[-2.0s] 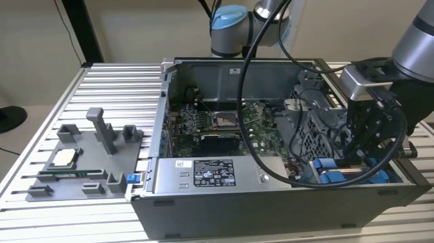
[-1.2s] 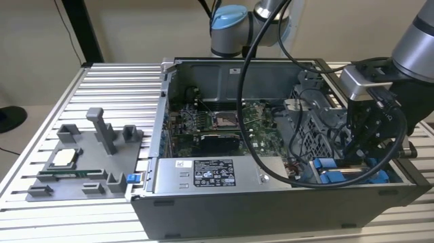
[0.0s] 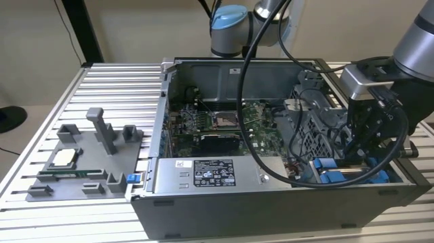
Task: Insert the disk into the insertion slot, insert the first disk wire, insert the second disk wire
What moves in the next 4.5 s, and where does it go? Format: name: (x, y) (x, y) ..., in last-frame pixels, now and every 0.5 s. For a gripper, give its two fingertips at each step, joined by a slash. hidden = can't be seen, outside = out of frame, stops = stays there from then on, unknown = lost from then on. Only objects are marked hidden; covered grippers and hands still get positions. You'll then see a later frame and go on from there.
gripper: (351, 155)/(351, 155) (351, 156)/(351, 156) (350, 156)/(350, 156) (350, 155)/(350, 155) (350, 156)/(350, 156) (348, 159)/(348, 159) (348, 158)/(348, 158) (339, 137)/(364, 176) (343, 130)/(370, 170) (348, 123)/(376, 163)

